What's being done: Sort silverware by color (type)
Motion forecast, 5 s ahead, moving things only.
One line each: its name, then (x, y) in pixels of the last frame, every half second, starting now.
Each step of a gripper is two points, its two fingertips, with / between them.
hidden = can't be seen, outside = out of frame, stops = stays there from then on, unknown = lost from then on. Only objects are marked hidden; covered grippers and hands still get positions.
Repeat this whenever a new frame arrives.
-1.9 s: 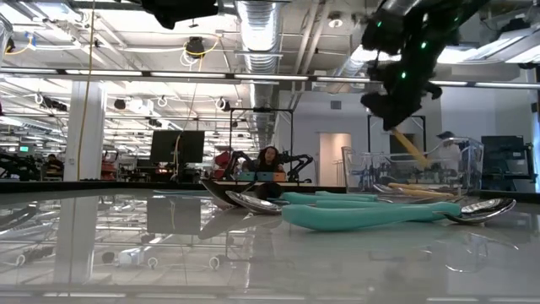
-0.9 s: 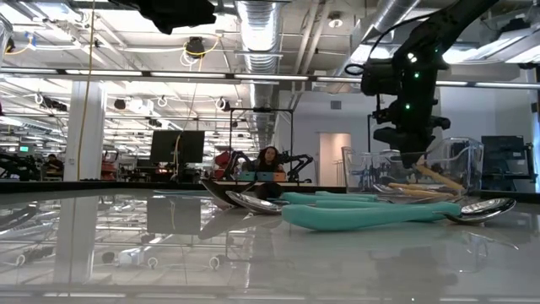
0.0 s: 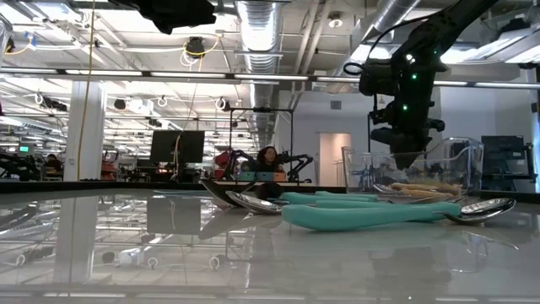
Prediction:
robot's left gripper: (215, 21)/(215, 13) (213, 25)/(213, 18) (215, 16)/(210, 4) outside outside (179, 13)/outside (193, 78)/(185, 77) (203, 124)/(195, 125) (230, 155)/(229, 157) (231, 178)/(229, 187) (225, 182)/(224, 188)
robot's right gripper: (400, 170)/(407, 168) (392, 147)/(402, 145) (383, 64)/(389, 73) outside outside outside outside outside outside outside outside

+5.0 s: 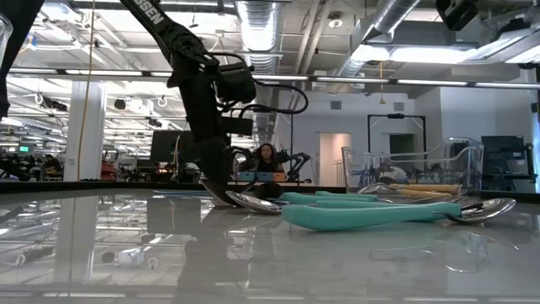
blue-handled utensil: (194, 193) (194, 193) (194, 193) (188, 193) (198, 162) (222, 85) (192, 8) (175, 8) stops
robot's left gripper: (225, 182)/(224, 188) (218, 189)/(215, 195) (217, 192)/(215, 195) (215, 194)/(215, 194) (233, 171)/(233, 171) (252, 66)/(252, 66) outside outside outside outside outside
robot's right gripper: outside outside outside outside outside outside outside/(374, 0) outside outside outside outside

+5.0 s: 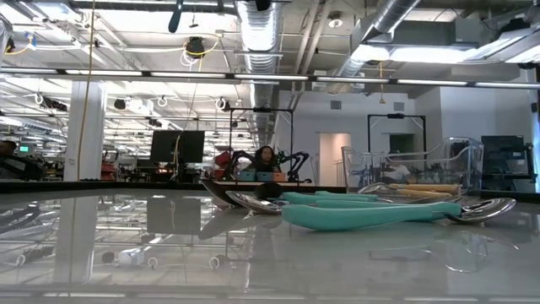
blue-handled utensil: (178, 10) (177, 8) (181, 8) (186, 7) (191, 6) (195, 6) hidden hidden hidden hidden hidden

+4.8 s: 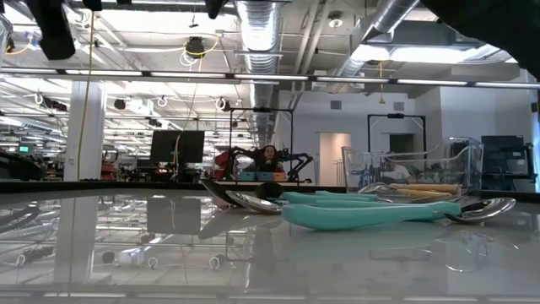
robot's left gripper: outside outside outside outside outside outside outside outside (177, 13)/(177, 13) (229, 57)/(232, 54) (249, 120)/(266, 113)

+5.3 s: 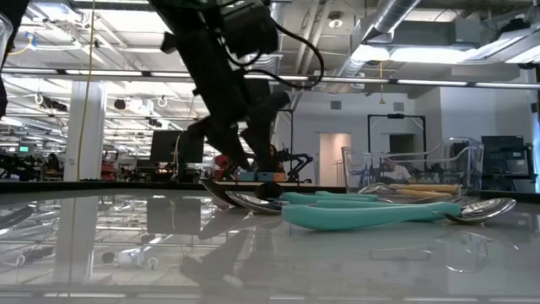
black spoon: (270, 192) (270, 192) (270, 192) (270, 192) (270, 192) (254, 191) (250, 180) (246, 130) (244, 80) hidden hidden
robot's left gripper: (249, 162)/(269, 159) (259, 173)/(281, 171) (256, 175)/(278, 172) (256, 181)/(279, 180) (257, 200)/(279, 200) (265, 201)/(269, 201) (270, 192)/(270, 192) (277, 140)/(277, 140) (265, 43)/(265, 43) outside outside

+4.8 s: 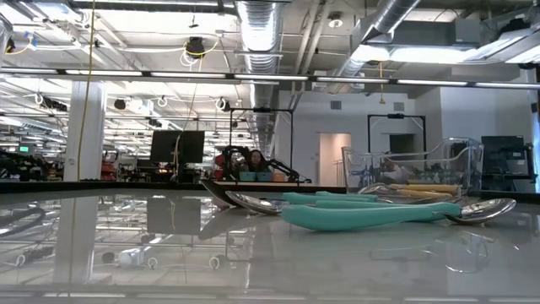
black spoon: hidden hidden hidden hidden hidden (157, 3) (164, 23) (174, 25) (180, 26) (181, 25) (183, 21)
robot's left gripper: outside outside outside outside outside outside outside (213, 2)/(213, 2) outside outside outside
robot's right gripper: outside outside outside outside outside (293, 2)/(291, 15) (253, 1)/(256, 24) outside/(237, 10) outside/(236, 11) outside outside/(231, 1)

